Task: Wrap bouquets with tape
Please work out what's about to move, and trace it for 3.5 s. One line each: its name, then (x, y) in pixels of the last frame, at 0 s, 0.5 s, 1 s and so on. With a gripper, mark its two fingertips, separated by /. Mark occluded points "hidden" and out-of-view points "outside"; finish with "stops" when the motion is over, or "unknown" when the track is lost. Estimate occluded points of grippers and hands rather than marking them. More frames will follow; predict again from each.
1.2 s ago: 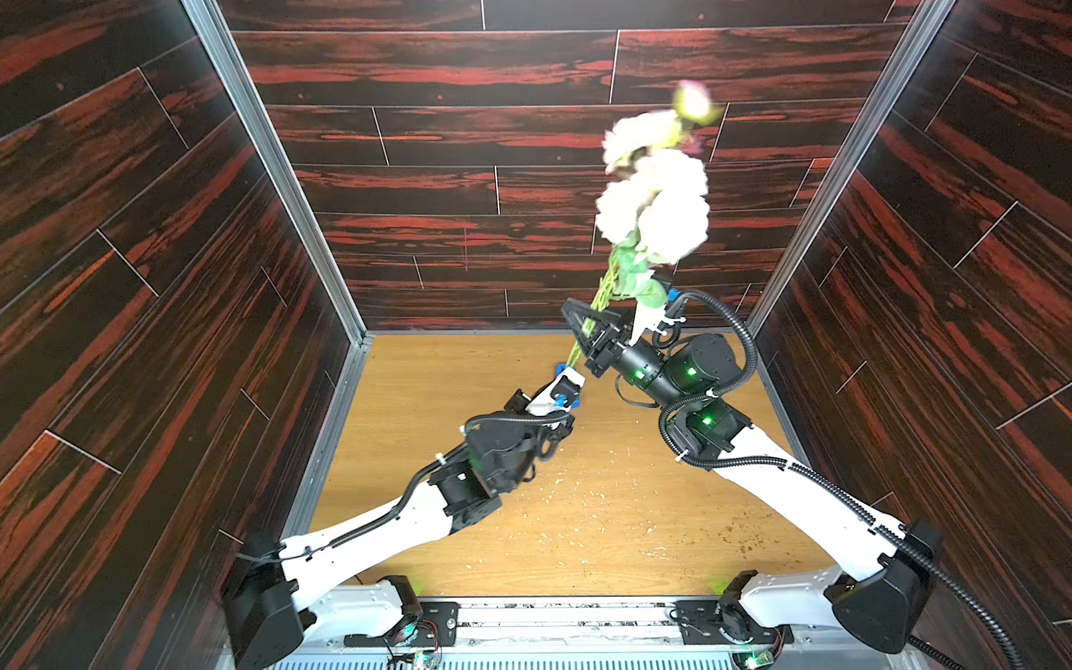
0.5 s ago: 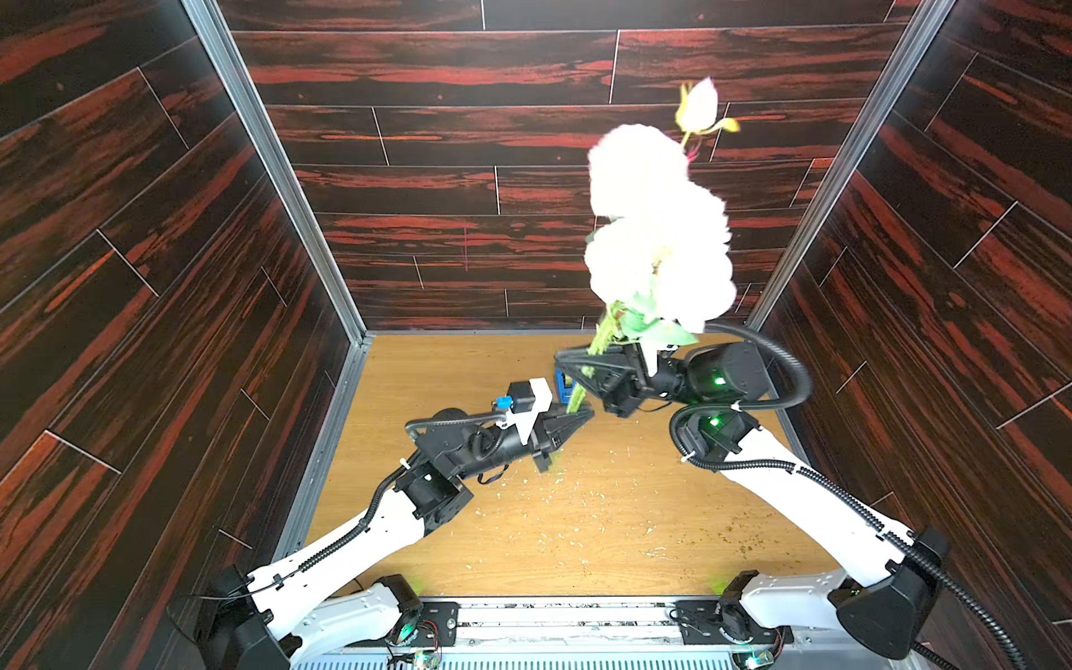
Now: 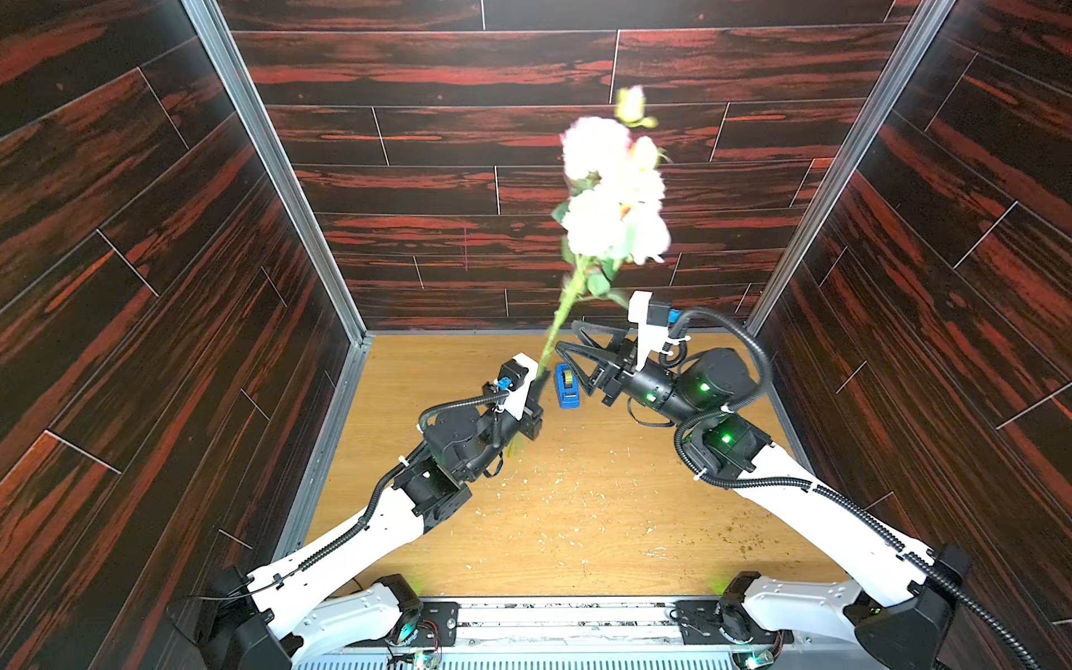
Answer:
white flower bouquet: (598, 236) (596, 233) (583, 234) (532, 280) (495, 358) (502, 396) stops
robot's left gripper: (546, 370)/(549, 372) (534, 365)/(537, 366) (529, 362)/(532, 363) (499, 388)/(502, 388) (505, 442)/(507, 442) (491, 459)/(523, 450) (391, 412)/(438, 396) (362, 443)/(403, 426)
robot's right gripper: (558, 344)/(571, 325) (552, 329)/(564, 320) (540, 312)/(541, 311) (575, 375)/(594, 363) (686, 399)/(717, 400) (695, 426)/(725, 429) (691, 415)/(729, 418) (692, 414)/(731, 417)

